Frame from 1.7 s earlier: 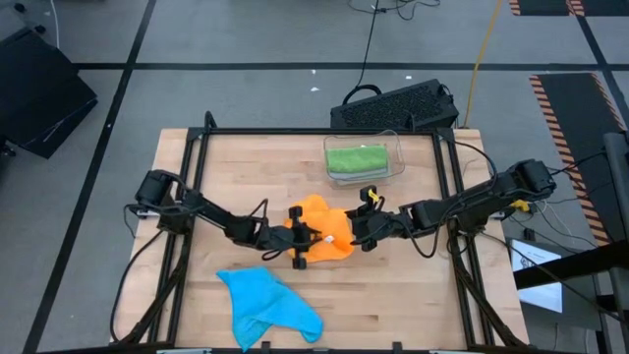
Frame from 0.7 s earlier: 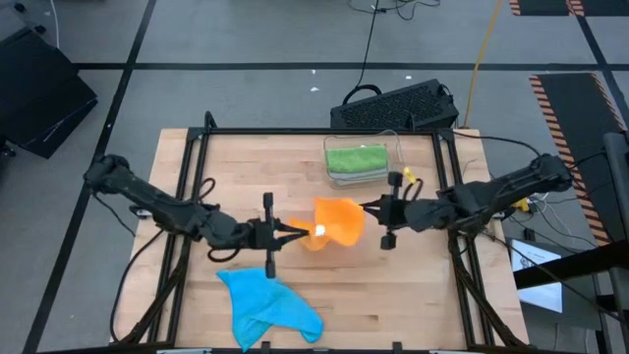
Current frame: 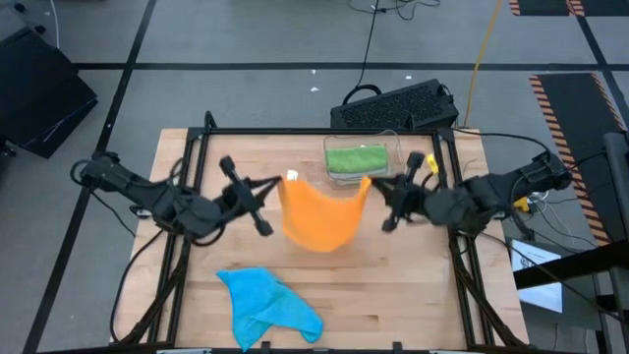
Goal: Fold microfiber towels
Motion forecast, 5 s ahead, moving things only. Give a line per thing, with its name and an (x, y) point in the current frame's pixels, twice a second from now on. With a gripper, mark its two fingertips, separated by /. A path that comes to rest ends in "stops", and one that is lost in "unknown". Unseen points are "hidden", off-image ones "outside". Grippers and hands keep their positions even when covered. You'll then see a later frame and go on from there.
orange microfiber towel: (322, 215) (324, 205) (328, 241) (330, 260) (332, 260) (333, 254) (335, 258) stops
robot's left gripper: (282, 177)/(282, 177) (280, 193)/(280, 193) (292, 276)/(292, 276) (300, 280)/(300, 280) (291, 254)/(291, 254) (301, 274)/(301, 274) (295, 295)/(295, 295) (294, 266)/(294, 267) (293, 264)/(293, 265) (300, 290)/(300, 290) (298, 265)/(298, 266)
robot's right gripper: (369, 179)/(369, 178) (370, 178)/(370, 178) (371, 255)/(371, 255) (374, 264)/(374, 264) (369, 243)/(369, 243) (384, 253)/(384, 253) (393, 271)/(393, 270) (381, 247)/(381, 246) (374, 243)/(374, 243) (390, 272)/(390, 272) (370, 233)/(370, 233)

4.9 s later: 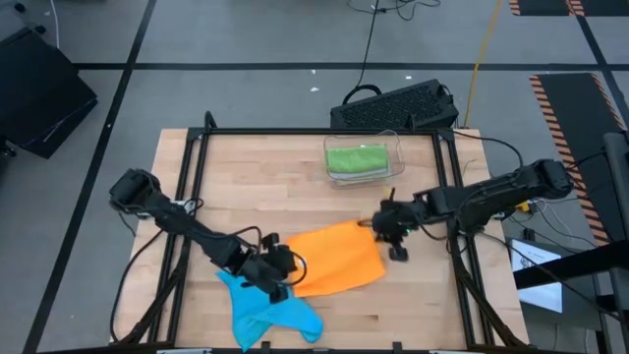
orange microfiber towel: (333, 259) (333, 259) (333, 258) (333, 256) (328, 247) (326, 244) (324, 244) (320, 243) (314, 241) (307, 238) (305, 237)
robot's left gripper: (297, 269)/(297, 269) (291, 251)/(292, 252) (297, 255)/(300, 264) (300, 259)/(303, 268) (288, 234)/(290, 243) (290, 247)/(291, 257) (286, 260)/(285, 273) (284, 255)/(284, 256) (272, 243)/(271, 244) (262, 220)/(261, 230) (312, 252)/(313, 272)
robot's right gripper: (376, 243)/(376, 243) (365, 225)/(365, 225) (365, 236)/(365, 226) (356, 253)/(356, 252) (354, 247)/(354, 247) (353, 249)/(353, 246) (355, 257)/(354, 250) (354, 252)/(354, 246) (356, 267)/(355, 258) (356, 264)/(355, 252) (362, 253)/(361, 240)

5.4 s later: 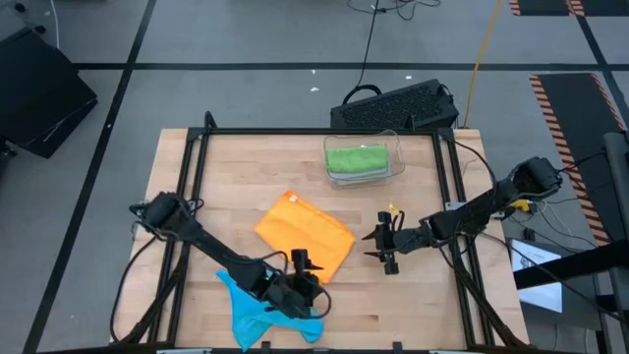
orange microfiber towel: (305, 237) (305, 237) (305, 237) (309, 236) (314, 235) (323, 244) (325, 246) (328, 241) (327, 238) stops
robot's left gripper: (324, 268)/(325, 288) (328, 273)/(328, 289) (327, 277)/(327, 282) (323, 277)/(323, 279) (321, 278)/(321, 278) (315, 284)/(315, 285) (313, 274)/(313, 274) (313, 240)/(313, 241) (311, 221)/(311, 222) (303, 207)/(307, 216) (316, 219)/(319, 229)
robot's right gripper: (363, 252)/(362, 240) (361, 249)/(360, 236) (361, 251)/(355, 238) (354, 248)/(346, 241) (349, 244)/(348, 244) (351, 278)/(351, 278) (343, 266)/(343, 265) (341, 241)/(341, 241) (343, 223)/(343, 223) (347, 216)/(348, 209) (344, 235)/(344, 230)

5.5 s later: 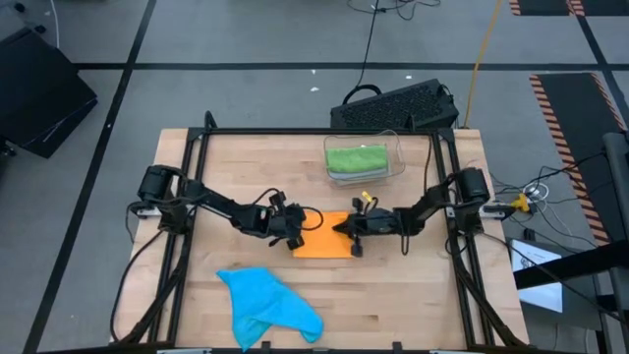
robot's left gripper: (301, 215)/(302, 219) (303, 218)/(304, 222) (298, 253)/(299, 263) (300, 249)/(300, 264) (299, 248)/(299, 255) (300, 259)/(300, 260) (299, 240)/(299, 241) (299, 252)/(299, 252) (297, 228)/(298, 231) (306, 215)/(308, 226) (309, 224)/(310, 229)
robot's right gripper: (333, 228)/(333, 228) (334, 231)/(334, 230) (361, 258)/(360, 252) (354, 261)/(352, 249) (348, 255)/(348, 250) (347, 258)/(347, 258) (346, 240)/(346, 240) (347, 247)/(347, 247) (348, 227)/(348, 226) (349, 221)/(350, 215) (339, 236)/(339, 232)

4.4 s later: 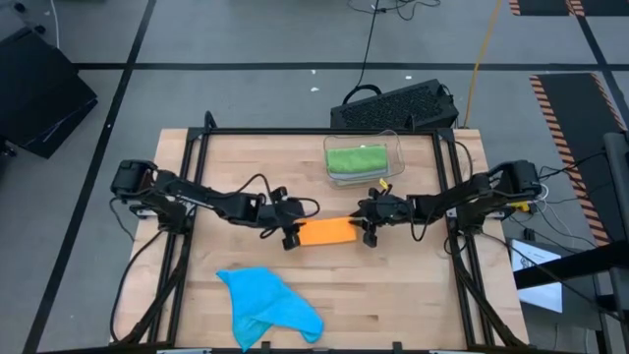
orange microfiber towel: (326, 232) (326, 231) (326, 229) (325, 229) (326, 228) (328, 226) (332, 222) (330, 219) (329, 217) (330, 213) (339, 197)
robot's left gripper: (303, 213)/(305, 224) (309, 223)/(310, 229) (309, 222)/(310, 227) (306, 234)/(307, 242) (299, 232)/(299, 246) (302, 227)/(302, 232) (307, 223)/(307, 227) (307, 216)/(308, 224) (313, 217)/(315, 233) (312, 215)/(313, 224) (319, 202)/(319, 203)
robot's right gripper: (348, 221)/(349, 216) (341, 237)/(340, 231) (338, 230)/(338, 228) (341, 232)/(341, 229) (350, 235)/(350, 229) (350, 236)/(350, 228) (348, 236)/(347, 225) (348, 228)/(348, 224) (346, 223)/(346, 222) (348, 220)/(348, 219) (351, 208)/(351, 207)

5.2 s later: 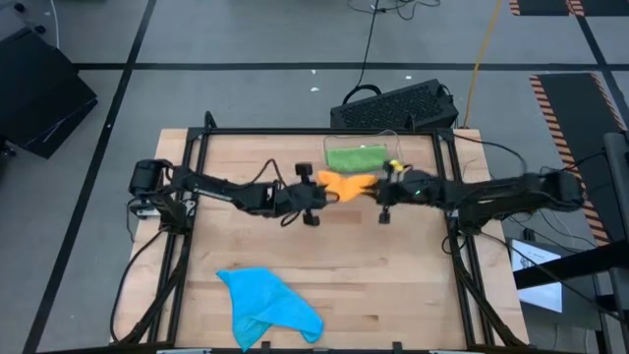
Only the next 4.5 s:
orange microfiber towel: (347, 186) (355, 144) (355, 138) (354, 143) (354, 149) (355, 149) (356, 151) stops
robot's left gripper: (328, 187)/(328, 188) (330, 145)/(330, 147) (332, 140)/(332, 142) (332, 146)/(332, 147) (332, 156)/(332, 159) (332, 154)/(332, 163) (330, 147)/(331, 159) (319, 137)/(323, 145) (305, 155)/(308, 159) (304, 165)/(306, 168)
robot's right gripper: (357, 191)/(357, 190) (375, 149)/(375, 148) (374, 141)/(374, 141) (372, 144)/(372, 144) (371, 154)/(371, 150) (372, 156)/(373, 147) (374, 161)/(376, 152) (359, 149)/(360, 142) (338, 152)/(338, 151) (342, 156)/(342, 156)

